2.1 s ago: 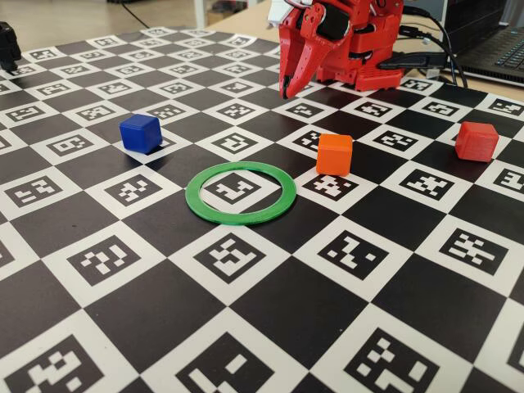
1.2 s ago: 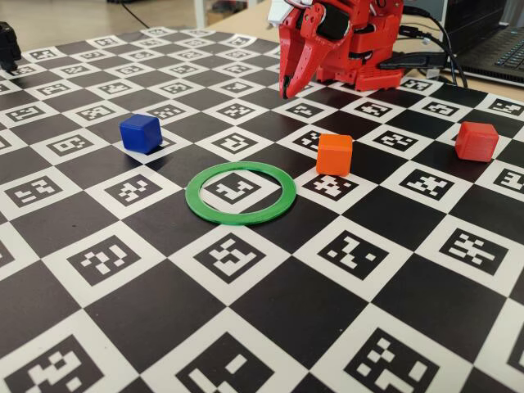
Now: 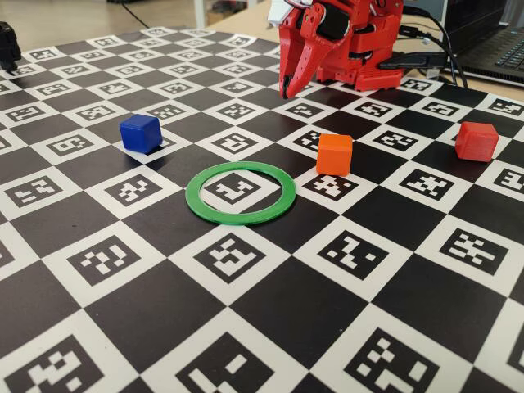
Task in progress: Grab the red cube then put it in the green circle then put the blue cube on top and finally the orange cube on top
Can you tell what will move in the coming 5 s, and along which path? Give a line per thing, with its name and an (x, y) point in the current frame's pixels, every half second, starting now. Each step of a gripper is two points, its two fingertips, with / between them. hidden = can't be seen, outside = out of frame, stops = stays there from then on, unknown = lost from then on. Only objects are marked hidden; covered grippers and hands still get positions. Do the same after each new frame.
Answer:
red robot gripper: (288, 97)/(282, 97) (290, 97)/(284, 97) (291, 86)/(286, 86) (325, 33)/(323, 34) outside (475, 43)/(464, 33) (510, 104)/(489, 81) (495, 127)/(479, 103) (480, 151)/(468, 125) (486, 163)/(476, 138) (480, 166)/(474, 145)

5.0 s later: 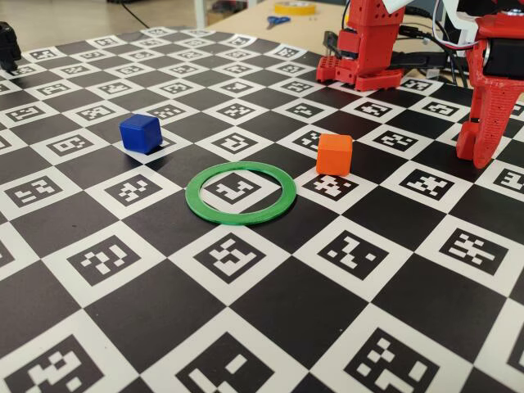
red cube: (477, 142) (453, 136) (424, 88) (358, 54) (290, 96) (246, 129) (239, 158) (237, 170) (237, 170) (241, 171) (245, 172)
red robot gripper: (480, 166)/(474, 145) (455, 158)/(451, 139) (423, 108)/(423, 92) (348, 70)/(363, 56) (275, 116)/(299, 100) (226, 150)/(256, 134) (221, 179)/(250, 162) (219, 191)/(248, 174) (219, 191)/(248, 174) (219, 192)/(254, 172) (219, 192)/(262, 171)

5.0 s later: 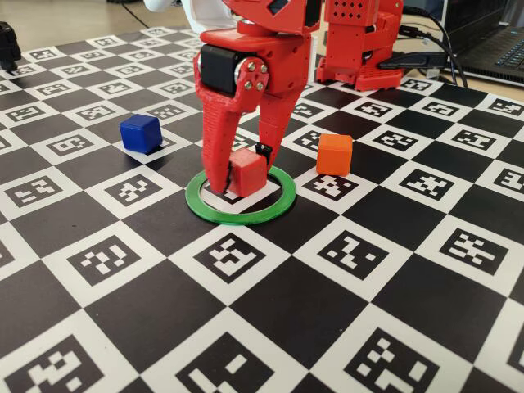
red robot gripper: (219, 192)/(262, 171) (202, 176)/(266, 154) (210, 134)/(273, 114) (183, 77)/(235, 62) (139, 45)/(188, 37) (108, 59)/(160, 50) (98, 100)/(151, 83) (99, 126)/(152, 106) (109, 154)/(158, 129) (122, 156)/(158, 133) (135, 149)/(162, 130)

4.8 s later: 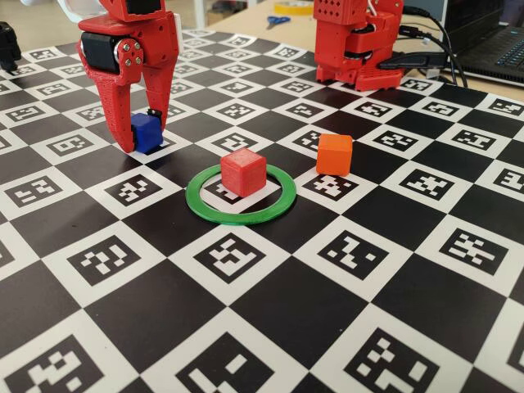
blue cube: (143, 133) (157, 125) (221, 56) (249, 46) (256, 65) (249, 99) (243, 124) (243, 130) (243, 135) (243, 140) (243, 140)
red robot gripper: (129, 151)/(156, 133) (143, 144)/(171, 125) (203, 76)/(236, 59) (225, 64)/(265, 51) (230, 83)/(271, 70) (225, 119)/(263, 102) (221, 145)/(258, 126) (218, 152)/(261, 131) (215, 159)/(264, 136) (220, 150)/(273, 128) (257, 75)/(309, 66)

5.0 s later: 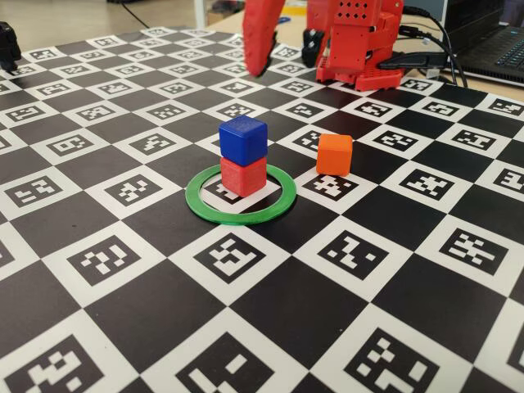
orange cube: (334, 155) (334, 155) (334, 155) (334, 155) (334, 155) (334, 155) (334, 155) (335, 151) (321, 92) (276, 61) (232, 72)
red robot gripper: (257, 75)/(309, 66) (300, 91)/(331, 76) (343, 107)/(353, 86) (345, 138)/(351, 111) (336, 161)/(342, 133) (331, 175)/(337, 149) (332, 170)/(337, 150) (333, 164)/(338, 149) (316, 102)/(330, 88) (264, 68)/(289, 56) (215, 79)/(246, 66)

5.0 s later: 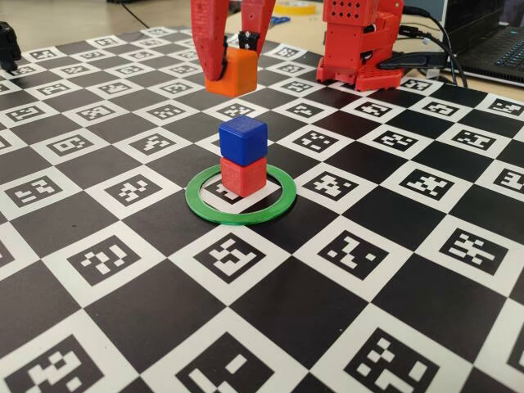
orange cube: (232, 72) (237, 93) (238, 93) (239, 102) stops
red robot gripper: (215, 79)/(246, 66) (218, 102)/(251, 85) (220, 103)/(253, 87) (220, 112)/(254, 94) (200, 115)/(255, 97) (174, 106)/(258, 92) (186, 56)/(267, 59) (213, 2)/(272, 17) (248, 22)/(250, 24) (260, 65)/(256, 66) (265, 81)/(261, 81)

